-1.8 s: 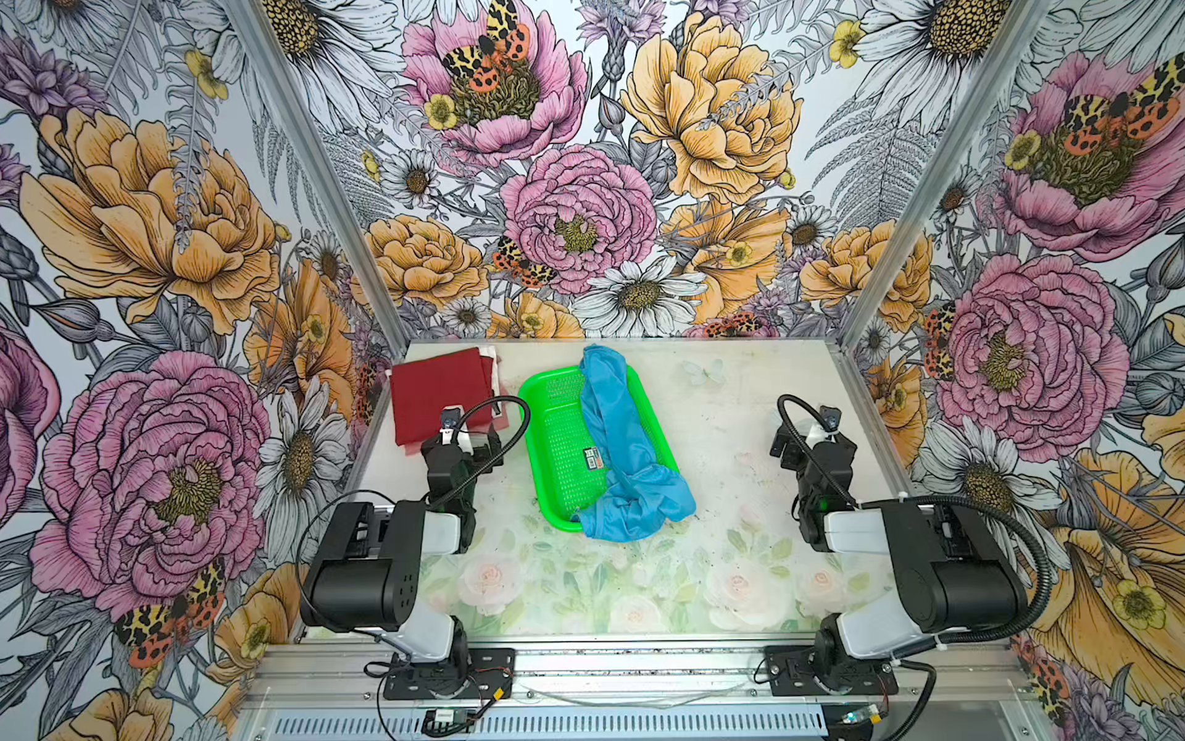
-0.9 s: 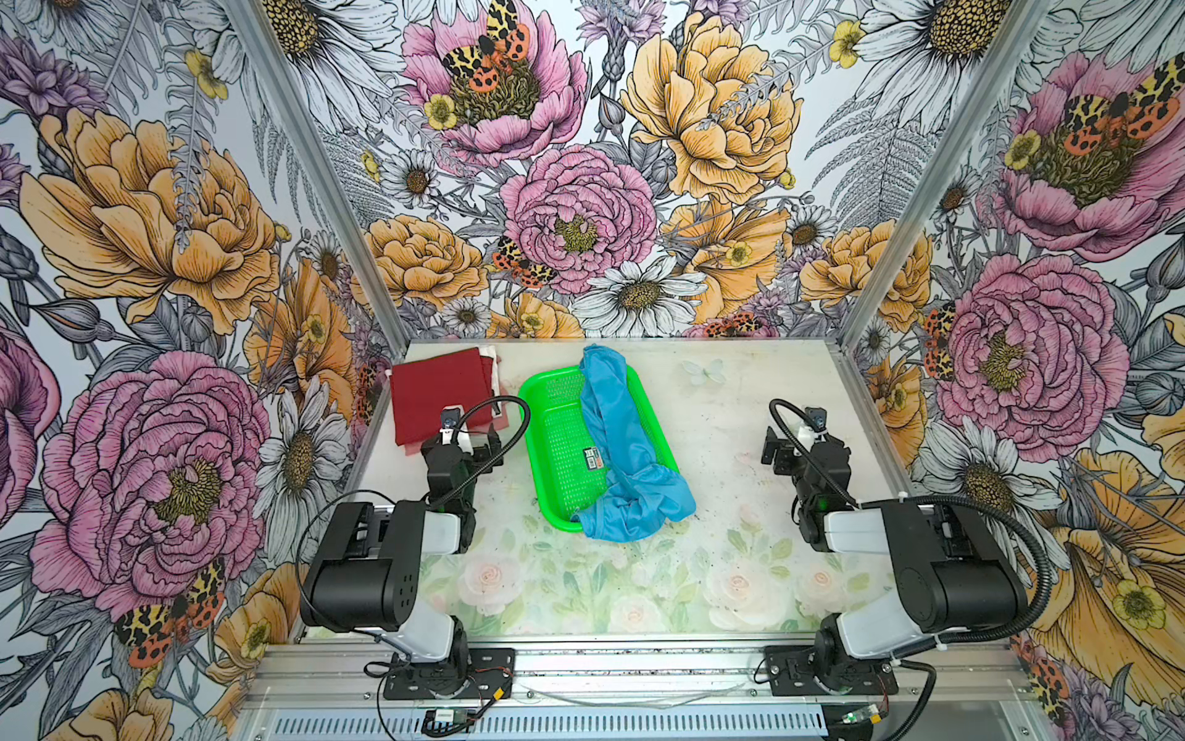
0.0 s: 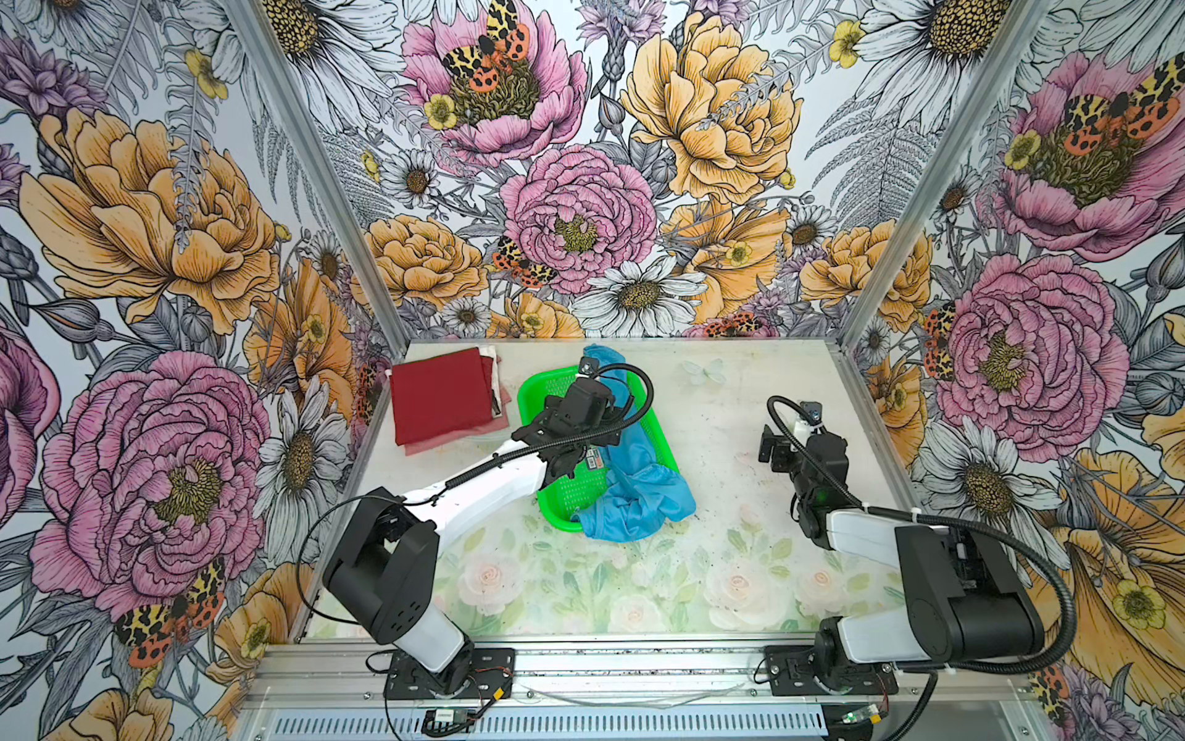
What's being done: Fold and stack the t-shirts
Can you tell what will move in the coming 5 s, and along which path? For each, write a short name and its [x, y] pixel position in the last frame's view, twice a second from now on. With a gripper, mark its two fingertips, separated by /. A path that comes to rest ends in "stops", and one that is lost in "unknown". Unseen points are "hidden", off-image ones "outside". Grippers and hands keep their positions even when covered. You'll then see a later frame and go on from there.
blue t-shirt: [628, 458] [632, 458] [620, 452] [518, 459] [486, 462] [514, 470] [510, 490] [511, 492] [511, 493] [522, 501] [614, 476]
green plastic basket: [598, 445] [602, 445] [604, 443] [604, 443] [654, 432] [721, 418] [755, 413] [773, 407] [809, 398] [838, 385] [848, 381]
robot's left gripper: [566, 403]/[613, 412] [623, 442]/[659, 447] [634, 426]/[635, 426] [443, 367]/[445, 367] [434, 406]/[436, 406] [450, 419]/[452, 418] [460, 423]/[462, 423] [465, 427]/[467, 427] [468, 428]/[469, 428] [510, 437]/[511, 437] [613, 426]/[614, 427]
robot's right gripper: [767, 426]/[816, 429] [760, 417]/[811, 419] [730, 432]/[776, 429] [609, 424]/[647, 411] [604, 425]/[643, 424] [744, 392]/[786, 403] [640, 382]/[683, 371] [619, 449]/[663, 441] [696, 420]/[738, 426] [718, 381]/[757, 390] [696, 356]/[734, 361]

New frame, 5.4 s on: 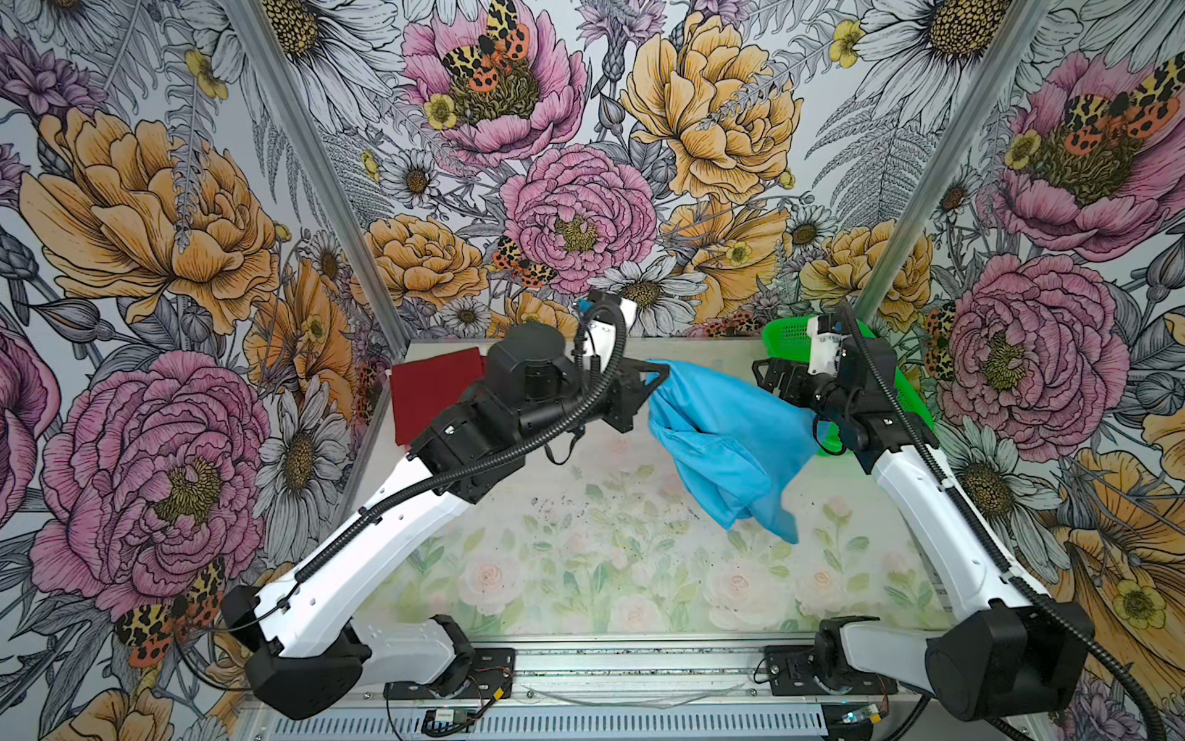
blue t-shirt: [731, 439] [637, 556] [637, 556] [637, 556] [638, 555] [639, 548] [640, 535] [641, 517] [640, 487] [616, 478] [601, 483]
robot's left gripper: [663, 369]/[665, 370] [502, 440]/[541, 427] [531, 556]/[566, 542] [522, 585]/[542, 574] [532, 594]/[536, 592] [568, 481]/[569, 481] [567, 409]/[568, 409] [525, 399]/[527, 399] [508, 401]/[509, 401] [505, 417]/[506, 417] [512, 396]/[513, 396]
robot's right gripper: [754, 365]/[799, 371] [727, 421]/[771, 419] [658, 562]/[695, 537] [636, 607]/[670, 570] [642, 581]/[681, 549] [641, 580]/[677, 547] [630, 574]/[668, 542] [651, 554]/[652, 554] [703, 406]/[711, 406] [667, 433]/[709, 425] [591, 551]/[616, 522]

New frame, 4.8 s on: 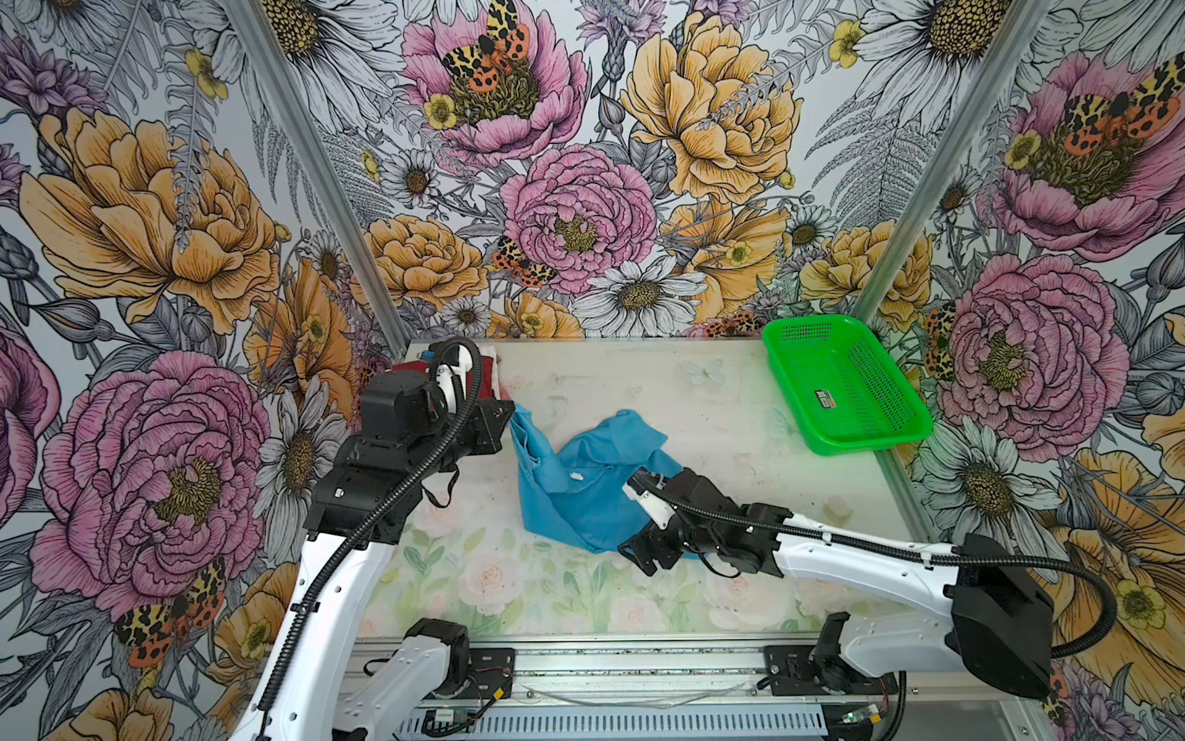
blue t-shirt: [600, 487] [602, 476] [641, 448] [602, 441] [589, 450] [604, 443] stops
robot's left gripper: [512, 406]/[513, 405] [509, 387]/[510, 387] [512, 361]/[513, 361] [487, 383]/[488, 383] [479, 409]/[480, 409] [476, 414]/[477, 414] [475, 417]/[476, 417] [476, 423]/[477, 423] stops
robot's right gripper: [620, 546]/[650, 514] [574, 528]/[578, 524] [698, 425]/[699, 425] [675, 422]/[701, 410] [672, 464]/[688, 460] [657, 394]/[675, 391] [665, 433]/[683, 430] [659, 427]/[670, 425] [671, 416]/[672, 416] [664, 420]/[679, 419] [658, 425]/[666, 424]

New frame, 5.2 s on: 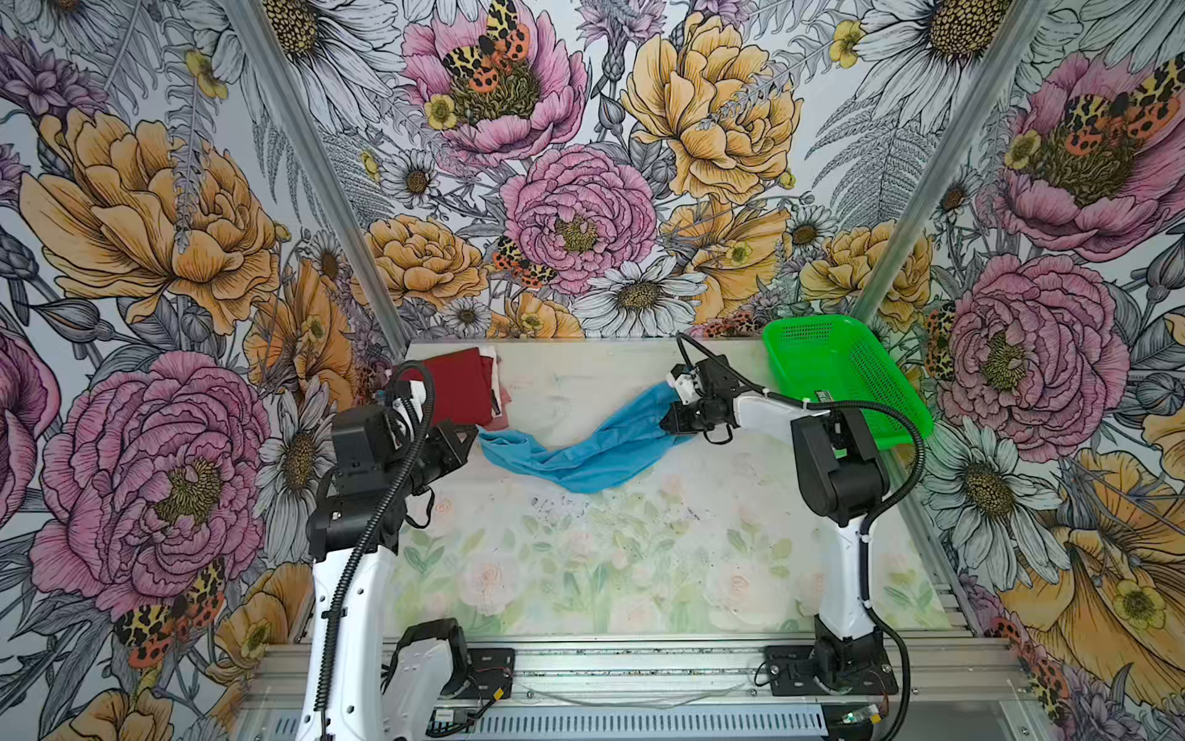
blue t-shirt: [600, 446] [609, 455] [626, 472] [626, 474] [623, 474] [630, 442] [644, 388] [629, 355] [589, 370] [605, 393] [609, 364]
robot's left gripper: [475, 429]/[475, 428] [475, 429]/[476, 429] [477, 430]/[478, 429] [480, 435]/[481, 435] [481, 433]/[481, 432] [481, 433]/[482, 432] [482, 376]/[483, 376] [460, 249]/[461, 248] [422, 268]/[422, 268] [484, 264]/[485, 264] [471, 225]/[472, 225]
robot's right gripper: [661, 424]/[662, 424] [683, 389]/[684, 389] [703, 473]/[723, 470] [696, 492]/[715, 489] [690, 500]/[707, 498] [700, 478]/[701, 478] [724, 383]/[725, 383] [775, 249]/[776, 249] [783, 329]/[784, 329] [724, 344]/[725, 344] [777, 285]/[778, 285]

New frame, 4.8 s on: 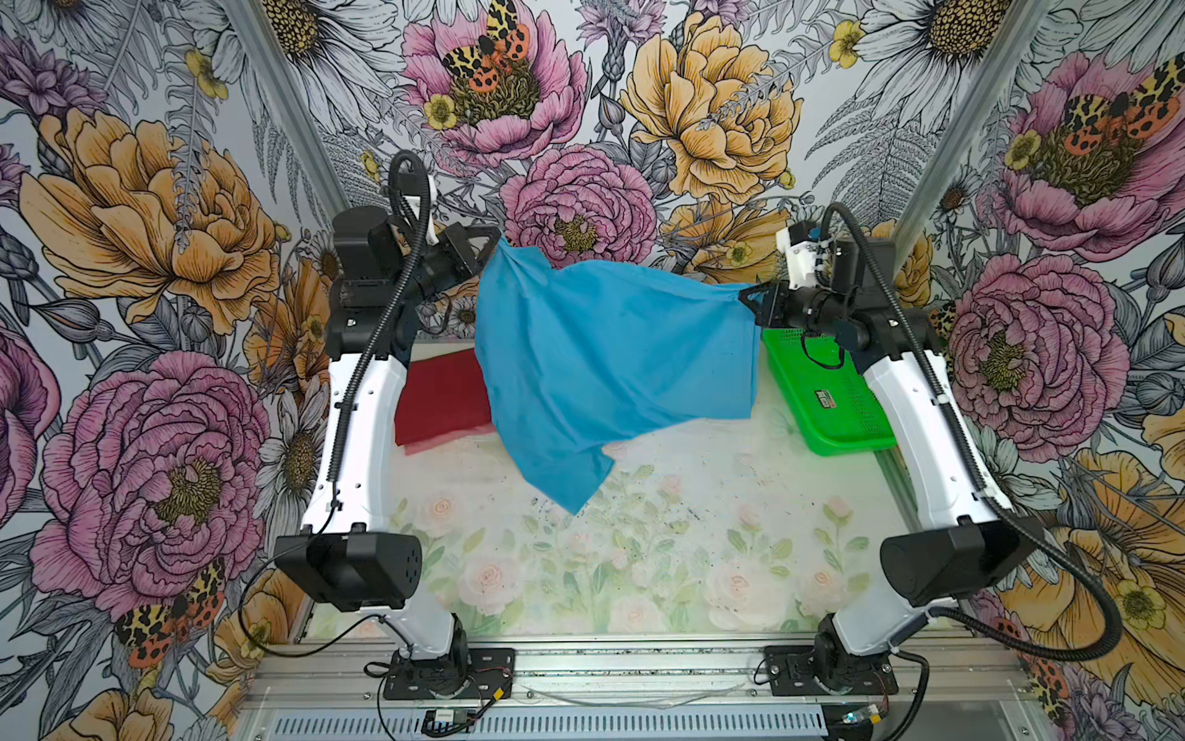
blue t-shirt: [602, 356] [620, 376] [626, 404] [631, 432] [637, 459] [637, 459] [626, 433] [626, 367] [611, 413] [621, 377] [624, 347]
robot's left gripper: [495, 231]/[496, 230] [502, 380]/[503, 380] [519, 491]/[520, 491] [510, 484]/[511, 484] [507, 479]/[508, 479] [504, 476]/[505, 475] [508, 436]/[509, 436] [442, 304]/[444, 304] [465, 266]/[466, 266] [499, 219]/[500, 219] [493, 357]/[494, 357]
robot's right gripper: [743, 294]/[744, 294] [770, 394]/[772, 394] [742, 482]/[782, 492] [734, 551]/[770, 562] [737, 570]/[754, 575] [736, 571]/[737, 571] [743, 460]/[745, 460] [789, 319]/[791, 319] [780, 321]/[782, 321] [772, 268]/[773, 269] [776, 370]/[777, 371]

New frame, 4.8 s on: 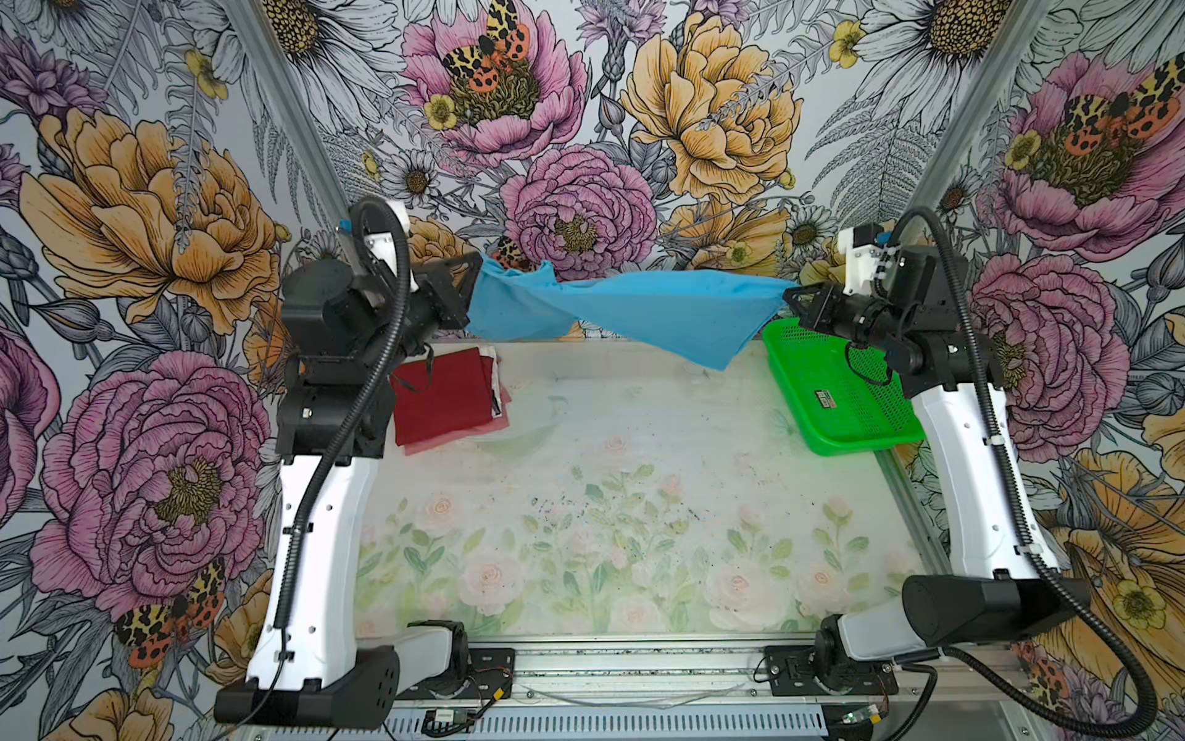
blue t-shirt: [626, 309] [621, 422] [623, 447] [625, 449] [628, 455] [629, 458] [629, 458] [627, 459] stops
robot's left gripper: [480, 259]/[481, 259] [508, 481]/[509, 481] [527, 516]/[528, 515] [538, 525]/[539, 525] [533, 530]/[534, 529] [522, 527]/[523, 527] [513, 526]/[514, 526] [500, 526]/[502, 526] [482, 524]/[483, 523] stops
robot's right gripper: [786, 295]/[787, 295] [752, 493]/[753, 494] [757, 524]/[758, 524] [775, 515]/[776, 516] [750, 510]/[771, 520] [742, 548]/[766, 558] [750, 555]/[772, 563] [751, 553]/[767, 558] [736, 556]/[758, 561] [731, 569]/[749, 574] [740, 576]/[742, 576]

